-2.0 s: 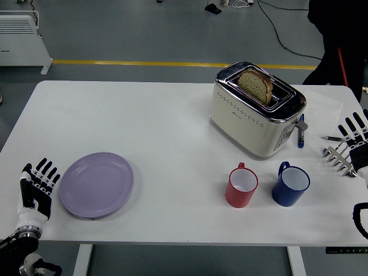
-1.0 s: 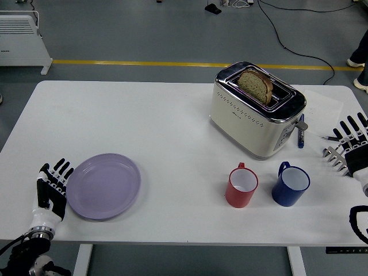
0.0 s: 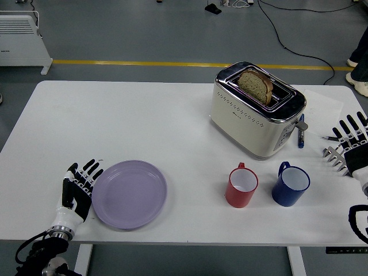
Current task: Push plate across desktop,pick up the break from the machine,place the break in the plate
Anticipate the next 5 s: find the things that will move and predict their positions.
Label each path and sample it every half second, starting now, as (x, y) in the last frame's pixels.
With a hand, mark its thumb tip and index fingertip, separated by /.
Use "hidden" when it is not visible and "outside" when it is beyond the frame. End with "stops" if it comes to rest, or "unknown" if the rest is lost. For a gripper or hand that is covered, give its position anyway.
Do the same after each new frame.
purple plate: (129, 194) (145, 201) (155, 206) stops
slice of bread: (254, 94) (254, 94) (254, 94) (254, 94) (254, 94) (254, 94) (254, 94) (254, 94) (254, 94) (255, 88) (228, 36)
left robot hand: (76, 164)/(94, 160) (93, 162)/(111, 159) (106, 161)/(125, 160) (89, 152)/(107, 150) (54, 141)/(74, 136) (47, 142)/(67, 137) (47, 147)/(67, 142) (48, 150)/(67, 145) (46, 151)/(65, 146) (45, 151)/(64, 146) (43, 152)/(62, 147)
right robot hand: (367, 119)/(359, 112) (367, 119)/(358, 112) (367, 119)/(358, 112) (357, 102)/(346, 94) (288, 78)/(286, 52) (240, 76)/(239, 42) (242, 84)/(239, 51) (249, 87)/(251, 63) (251, 88)/(254, 66) (252, 79)/(254, 60) (219, 22)/(215, 5)

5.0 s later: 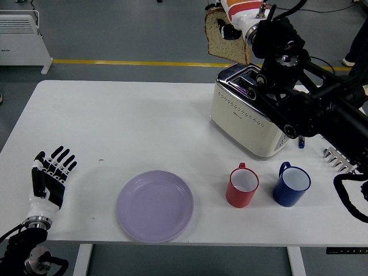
slice of bread: (228, 36) (173, 79) (166, 177) (164, 185) (161, 191) (162, 195) stops
left robot hand: (43, 152)/(62, 147) (41, 155)/(61, 150) (41, 158)/(61, 152) (45, 161)/(64, 156) (44, 161)/(63, 156) (42, 160)/(62, 155) (39, 159)/(58, 153) (30, 155)/(50, 149) (15, 154)/(34, 147) (2, 154)/(22, 146) (0, 153)/(16, 144)
right robot hand: (219, 22)/(215, 5) (164, 63)/(160, 48) (159, 159)/(159, 144) (160, 167)/(162, 153) (157, 175)/(156, 162) (152, 175)/(147, 155) (148, 134)/(143, 97) (219, 51)/(215, 25) (329, 64)/(325, 49) (361, 127)/(353, 110) (367, 137)/(358, 121)

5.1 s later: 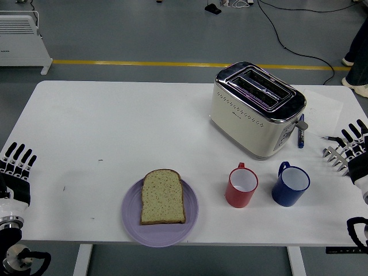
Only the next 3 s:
left robot hand: (0, 152)/(16, 143) (0, 150)/(15, 140) (0, 145)/(14, 136) (0, 140)/(11, 131) (0, 143)/(16, 135) (0, 147)/(19, 139) (0, 147)/(18, 139)
right robot hand: (367, 137)/(358, 120) (363, 136)/(355, 120) (361, 136)/(351, 120) (358, 138)/(348, 121) (359, 140)/(349, 123) (361, 143)/(351, 127) (361, 142)/(350, 127)

